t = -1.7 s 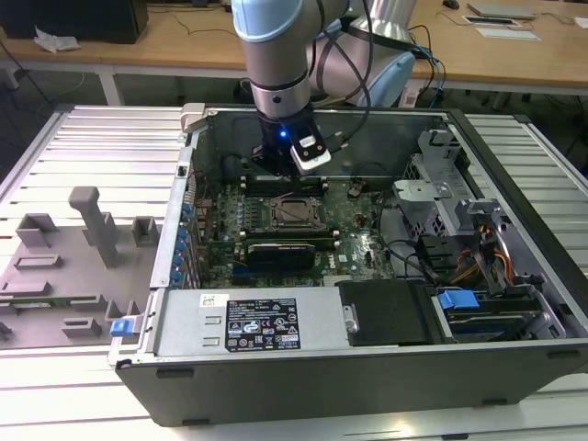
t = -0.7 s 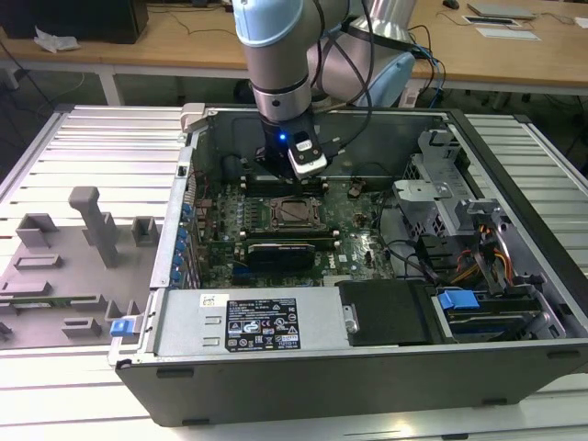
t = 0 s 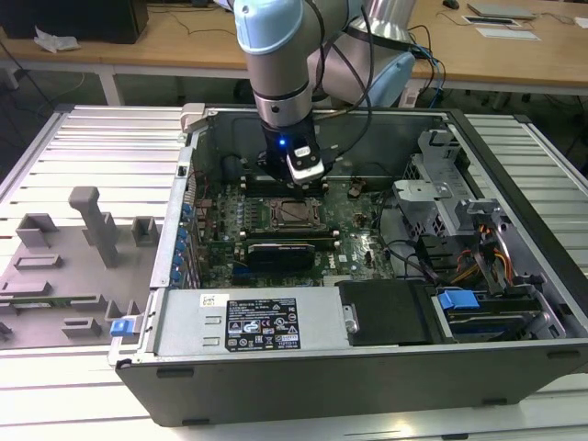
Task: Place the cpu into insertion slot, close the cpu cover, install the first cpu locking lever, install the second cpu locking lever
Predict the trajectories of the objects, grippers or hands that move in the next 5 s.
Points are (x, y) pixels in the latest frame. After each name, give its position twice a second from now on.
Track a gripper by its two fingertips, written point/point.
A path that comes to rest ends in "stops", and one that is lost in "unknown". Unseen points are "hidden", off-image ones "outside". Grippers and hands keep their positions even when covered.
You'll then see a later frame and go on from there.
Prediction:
gripper: (301, 197)/(301, 197) (302, 196)/(301, 196) (302, 191)/(302, 190) (303, 187)/(303, 187) (303, 188)/(303, 188) (303, 191)/(303, 191) (303, 199)/(302, 199) (297, 203)/(296, 203) (295, 208)/(295, 208) (297, 208)/(297, 208) (298, 199)/(298, 199)

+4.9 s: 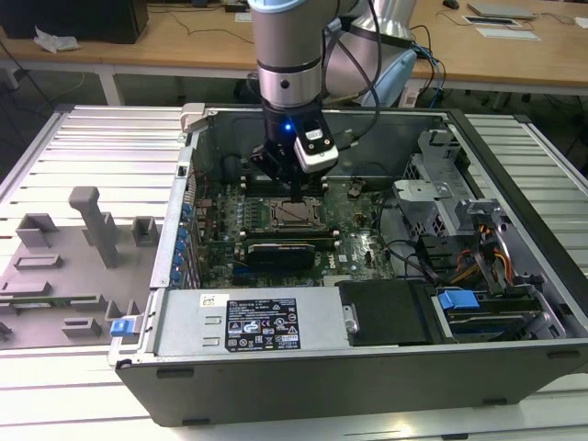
gripper: (298, 200)/(297, 200) (298, 198)/(298, 198) (298, 198)/(298, 198) (298, 198)/(298, 198) (298, 202)/(297, 202) (296, 206)/(296, 206) (294, 213)/(293, 213) (287, 219)/(287, 219) (283, 225)/(283, 225) (280, 228)/(279, 228) (275, 229)/(274, 229)

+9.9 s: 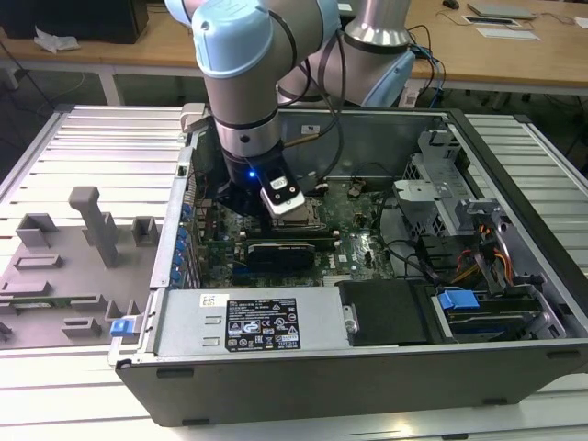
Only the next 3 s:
gripper: (268, 229)/(268, 229) (269, 223)/(268, 223) (273, 219)/(273, 219) (295, 220)/(294, 220) (298, 214)/(297, 214) (297, 207)/(297, 207) (298, 202)/(298, 202)

